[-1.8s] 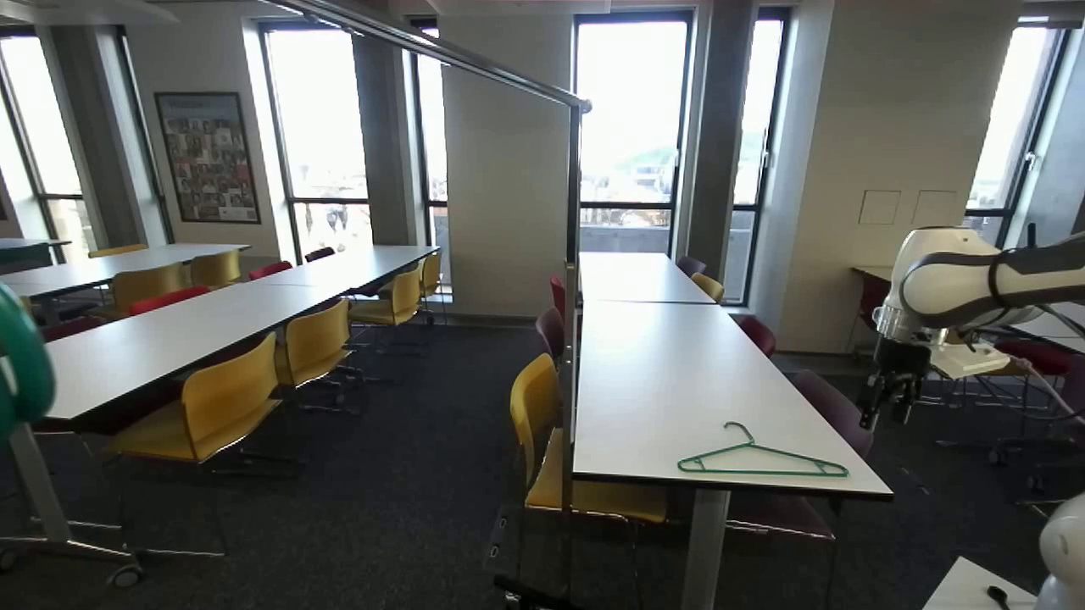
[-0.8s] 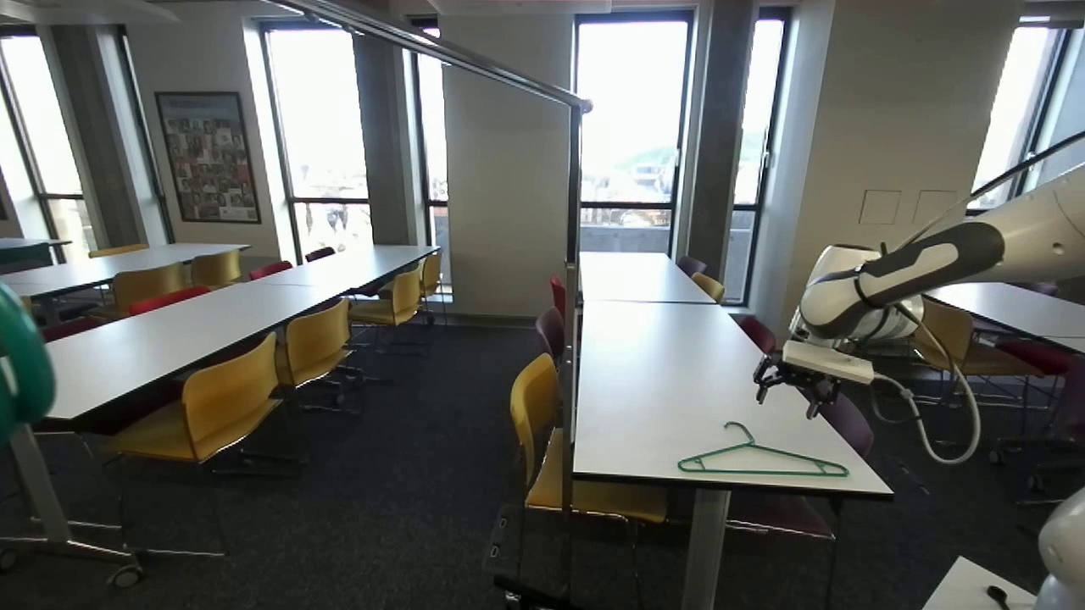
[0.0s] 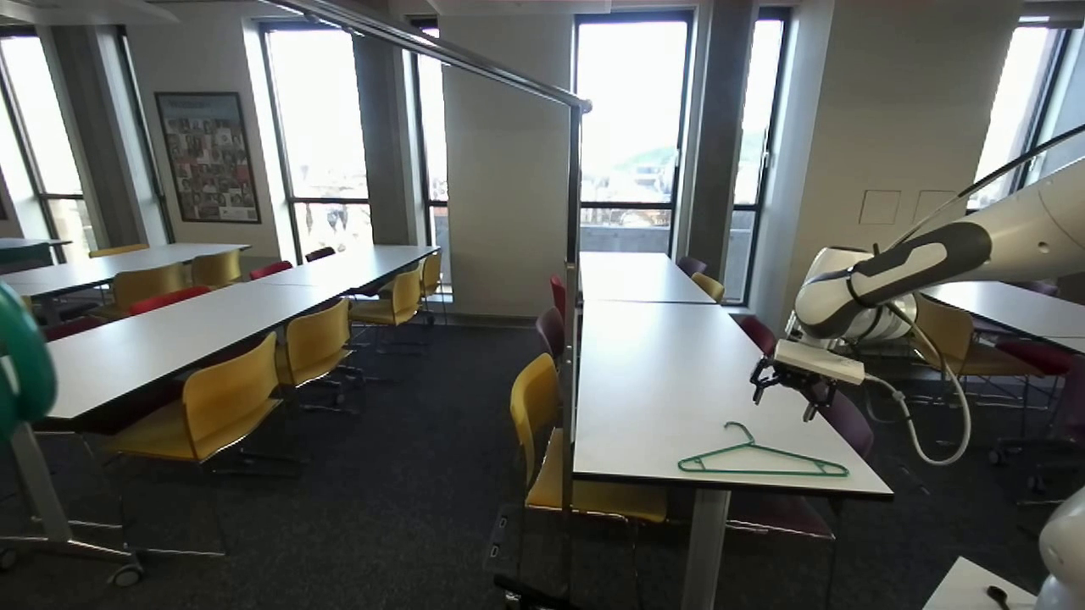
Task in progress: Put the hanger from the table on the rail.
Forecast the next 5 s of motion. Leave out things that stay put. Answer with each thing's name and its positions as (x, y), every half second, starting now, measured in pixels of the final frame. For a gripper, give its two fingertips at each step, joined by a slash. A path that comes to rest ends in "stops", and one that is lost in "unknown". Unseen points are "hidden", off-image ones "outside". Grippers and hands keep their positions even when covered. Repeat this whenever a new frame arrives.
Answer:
gripper: (803, 419)/(758, 404) (801, 429)/(760, 409) (789, 430)/(759, 409) (787, 432)/(759, 411) (772, 447)/(758, 422) (766, 469)/(752, 444) (765, 477)/(751, 453) (766, 480)/(757, 466) (762, 471)/(761, 469) stops

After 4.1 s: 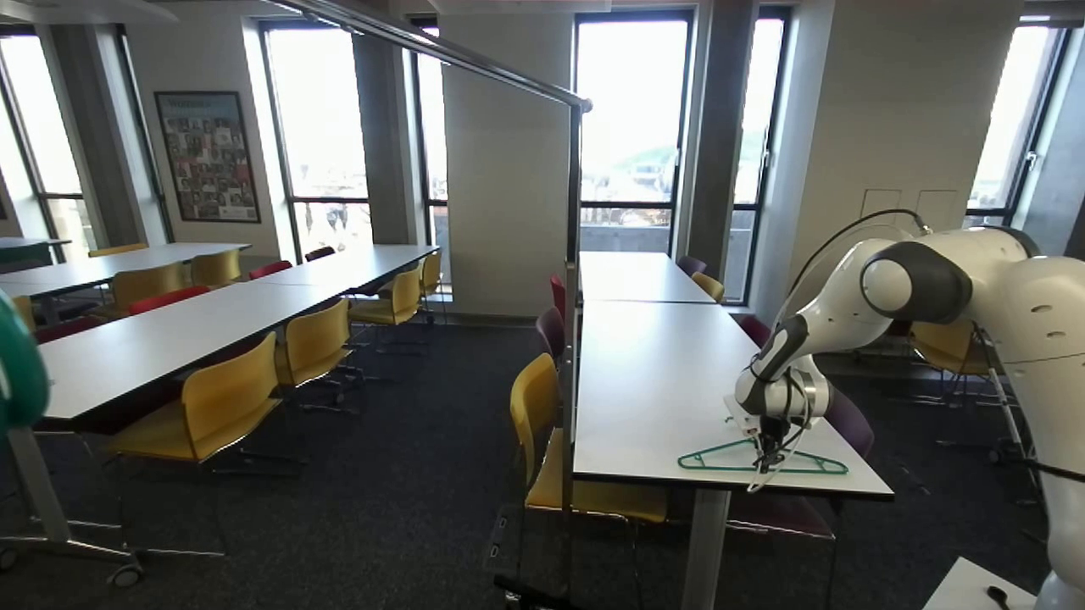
green plastic hanger: (759, 451) (757, 449) (754, 447) (748, 430) (736, 384) (723, 338) (712, 304) (703, 290) (694, 275) (658, 215) (621, 149)
gripper: (762, 471)/(761, 469) (766, 471)/(765, 468) (765, 473)/(764, 470) (752, 465)/(750, 462) (752, 434)/(750, 430) (738, 373)/(738, 369) (712, 330)/(712, 326) (702, 327)/(702, 323) (701, 323)/(701, 319) (668, 247)/(667, 243) (616, 178)/(616, 174)

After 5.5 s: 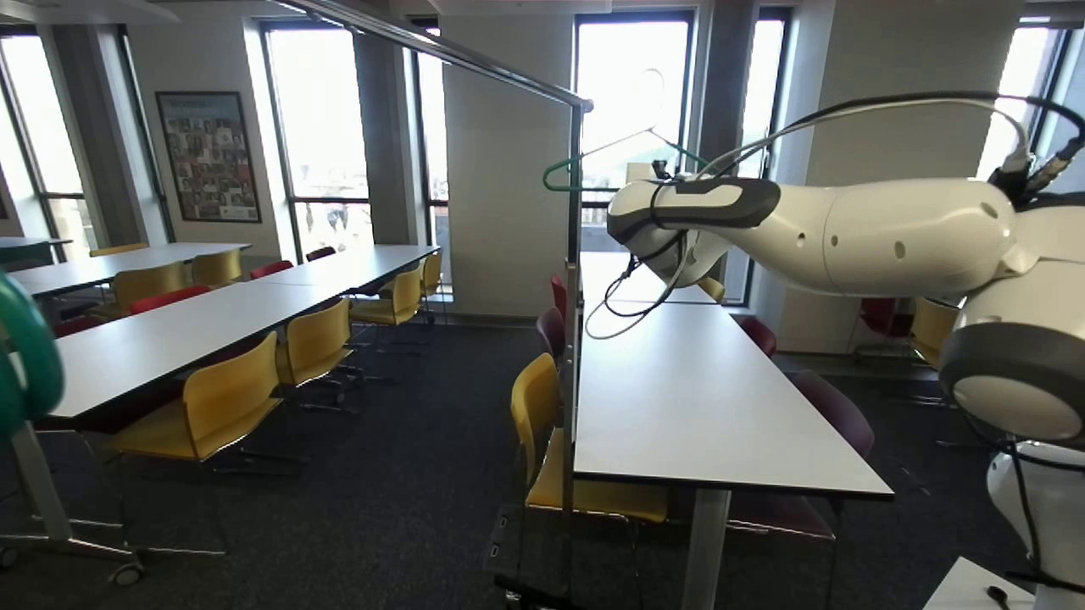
green plastic hanger: (643, 147) (655, 149) (667, 150) (675, 148) (677, 139) (678, 129) (667, 144) (653, 152) (641, 152) (636, 161) (620, 163)
gripper: (639, 193)/(639, 188) (675, 206)/(676, 202) (659, 209)/(660, 204) (672, 181)/(673, 177) (675, 166)/(675, 162) (671, 173)/(671, 168) (659, 206)/(659, 202) (651, 187)/(651, 183) (635, 187)/(635, 183) (635, 200)/(634, 196) (612, 208)/(611, 204)

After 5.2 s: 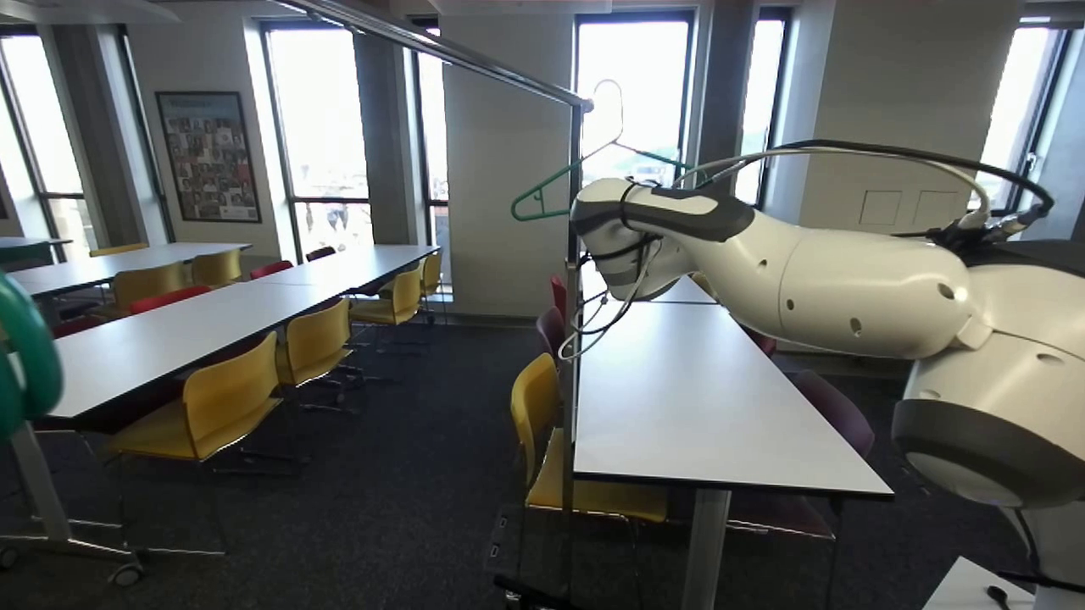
green plastic hanger: (612, 163) (612, 166) (624, 175) (599, 146) (591, 140) (584, 163) (592, 161) (650, 143) (654, 98) (620, 102) (601, 112)
gripper: (611, 206)/(611, 201) (612, 209)/(611, 204) (625, 216)/(625, 212) (598, 190)/(597, 185) (590, 178)/(590, 173) (587, 197)/(586, 193) (593, 198)/(593, 193) (643, 185)/(643, 181) (646, 147)/(647, 142) (618, 145)/(617, 140) (597, 157)/(595, 153)

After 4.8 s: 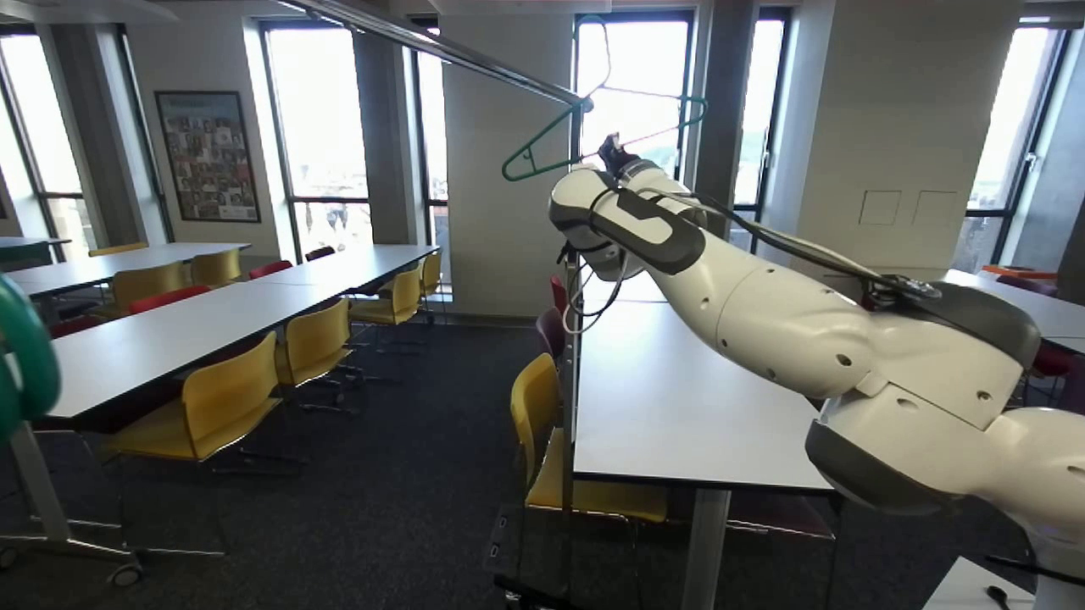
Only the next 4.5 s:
green plastic hanger: (605, 110) (594, 115) (583, 123) (574, 134) (565, 145) (548, 156) (537, 161) stops
gripper: (603, 152)/(603, 148) (596, 155)/(594, 151) (594, 146)/(592, 143) (585, 158)/(582, 155) (572, 173)/(570, 169) (556, 200)/(550, 182) (512, 216)/(506, 171) (471, 222)/(467, 170) (500, 229)/(501, 179) (559, 262)/(554, 220)

